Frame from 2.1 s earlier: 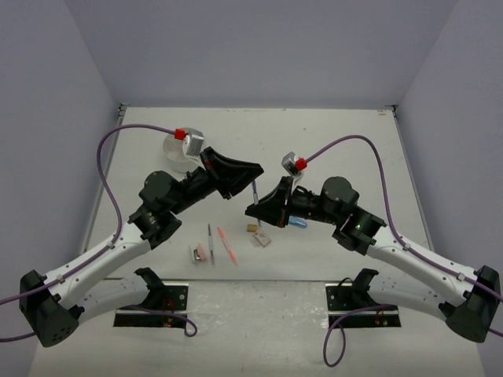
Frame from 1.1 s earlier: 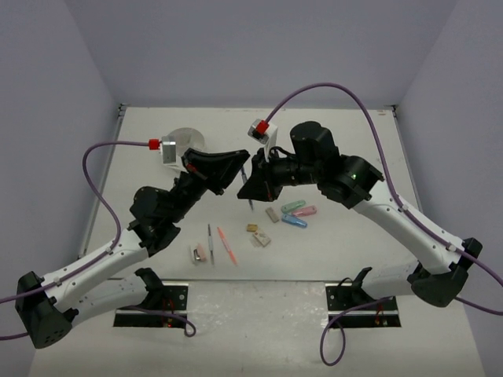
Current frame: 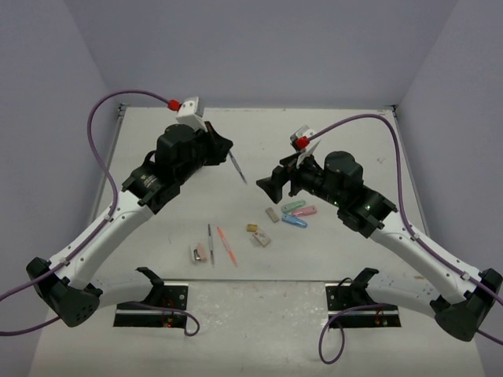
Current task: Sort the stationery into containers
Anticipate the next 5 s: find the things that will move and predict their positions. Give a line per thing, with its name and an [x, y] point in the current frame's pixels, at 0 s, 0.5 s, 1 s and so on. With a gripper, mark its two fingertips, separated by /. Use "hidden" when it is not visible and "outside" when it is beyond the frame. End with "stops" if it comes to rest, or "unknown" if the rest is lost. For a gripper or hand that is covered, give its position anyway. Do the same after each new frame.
blue pen: [235, 163] hidden hidden hidden hidden [187, 139] stops
orange pen: [227, 246] [227, 246] [227, 246] [227, 246] [227, 246] [227, 246] [227, 246] [230, 244] [272, 209] [307, 192] [321, 198]
robot's left gripper: [230, 143]/[231, 142] [150, 113]/[151, 112] [158, 110]/[159, 110] [161, 117]/[171, 110] [141, 105]/[167, 87] [138, 166]/[167, 155] [142, 184]/[171, 176] [145, 184]/[174, 176] [148, 184]/[177, 177] [216, 208]/[242, 204] [249, 232]/[260, 229]
robot's right gripper: [258, 180]/[280, 161] [273, 186]/[296, 168] [271, 189]/[294, 171] [268, 190]/[291, 173] [247, 192]/[270, 181] [225, 236]/[240, 228] [226, 245]/[233, 241] [226, 246]/[230, 244] [248, 231]/[249, 230] [313, 192]/[315, 193] [322, 199]/[324, 200]

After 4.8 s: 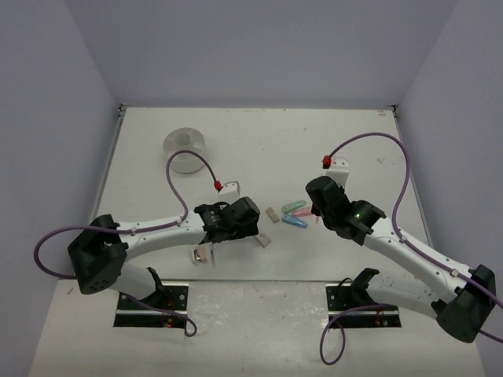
orange pen: [320, 197] [323, 199] [322, 200] [322, 200] [321, 200] [320, 200] [318, 200] [306, 205] [272, 224] [253, 232] [252, 229]
clear pinkish pen cap: [255, 242] [255, 242] hidden hidden hidden hidden hidden hidden [244, 188] stops
robot's left gripper: [232, 231]/[254, 227] [247, 237]/[256, 235] [246, 241]/[254, 239] [247, 241]/[255, 239] [248, 241]/[256, 239] [247, 242]/[253, 240] [248, 243]/[253, 241] [242, 238]/[242, 238] [240, 192]/[241, 192] [245, 187]/[245, 188] [245, 192]/[245, 192]
robot's right gripper: [319, 198]/[321, 198] [323, 199]/[324, 199] [322, 199]/[324, 199] [322, 198]/[323, 199] [320, 199]/[322, 199] [319, 200]/[321, 200] [318, 199]/[320, 199] [309, 202]/[311, 201] [264, 225]/[265, 224] [250, 237]/[250, 236] [251, 228]/[251, 227]

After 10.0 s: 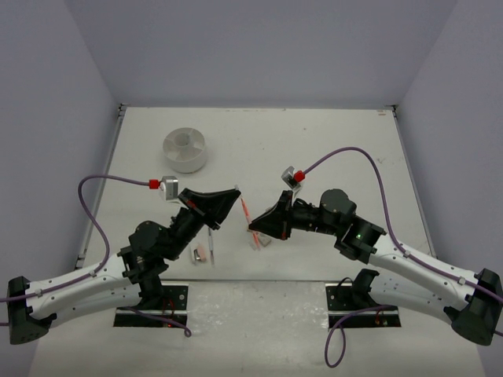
orange pen: [250, 224] [250, 224] [252, 222] [252, 217] [251, 209] [250, 206] [250, 208] [250, 210] [253, 212] [256, 204] [254, 197]
robot's left gripper: [238, 190]/[238, 190] [240, 191]/[240, 191] [244, 191]/[244, 192] [245, 191]/[246, 191] [247, 190]/[248, 190] [253, 197]/[254, 197] [253, 198]/[258, 203] [247, 175]/[262, 185] [255, 182]/[258, 184] [263, 179]/[264, 180] [254, 173]/[254, 173]
robot's right gripper: [249, 225]/[250, 224] [250, 225]/[251, 223] [251, 223]/[252, 221] [253, 215]/[253, 214] [252, 213]/[253, 212] [248, 207]/[249, 206] [240, 218]/[240, 217] [241, 222]/[241, 221] [243, 221]/[243, 219] [247, 210]/[247, 209] [246, 203]/[247, 202]

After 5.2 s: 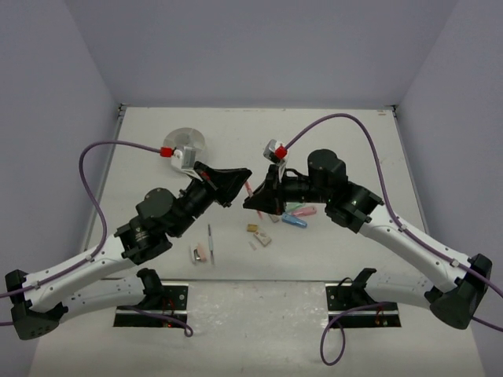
orange pen: [252, 194] hidden hidden hidden hidden hidden [182, 142] stops
grey and white pen: [211, 244] [211, 244] [211, 244] [211, 244] [211, 244] [211, 244] [211, 244] [212, 244] [214, 244] [208, 225] [200, 202]
robot's left gripper: [250, 171]/[251, 171] [253, 172]/[254, 172] [172, 123]/[172, 123] [156, 107]/[157, 107] [154, 122]/[177, 106] [174, 147]/[201, 132] [201, 229]/[219, 224] [209, 242]/[218, 240] [211, 245]/[216, 244] [219, 234]/[219, 234] [207, 197]/[207, 198]
robot's right gripper: [245, 201]/[245, 200] [251, 189]/[266, 165] [282, 194]/[304, 174] [280, 200]/[301, 180] [274, 201]/[295, 182] [278, 190]/[303, 181] [281, 188]/[308, 182] [281, 190]/[308, 184] [279, 192]/[305, 185] [267, 203]/[285, 194] [247, 233]/[258, 226]

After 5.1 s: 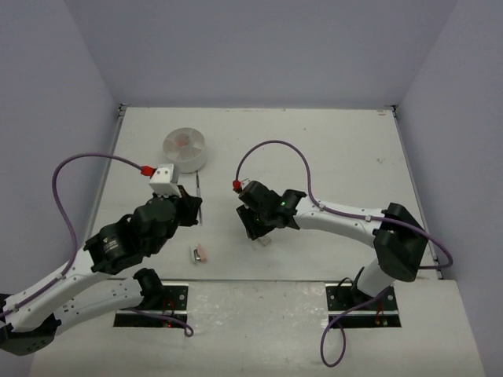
grey and white pen: [199, 198] [201, 203] [211, 208] [233, 216] [248, 219] [258, 221] [262, 223] [262, 224] [260, 222] stops
clear pen cap: [252, 245] [252, 245] [252, 245] hidden hidden [266, 187] [264, 189] stops
robot's left gripper: [200, 198]/[200, 198] [204, 206]/[204, 206] [206, 208]/[206, 208] [236, 217]/[236, 218] [258, 218]/[258, 218] [261, 223]/[261, 223] [263, 223]/[263, 223] [262, 225]/[262, 225] [260, 222]/[260, 222] stops
robot's right gripper: [248, 235]/[257, 230] [250, 242]/[256, 238] [253, 244]/[254, 244] [255, 196]/[255, 196] [270, 183]/[270, 183] [273, 182]/[273, 182] [263, 189]/[263, 189] [263, 192]/[264, 191] [266, 194]/[266, 193] [262, 193]/[262, 192] [262, 193]/[262, 192]

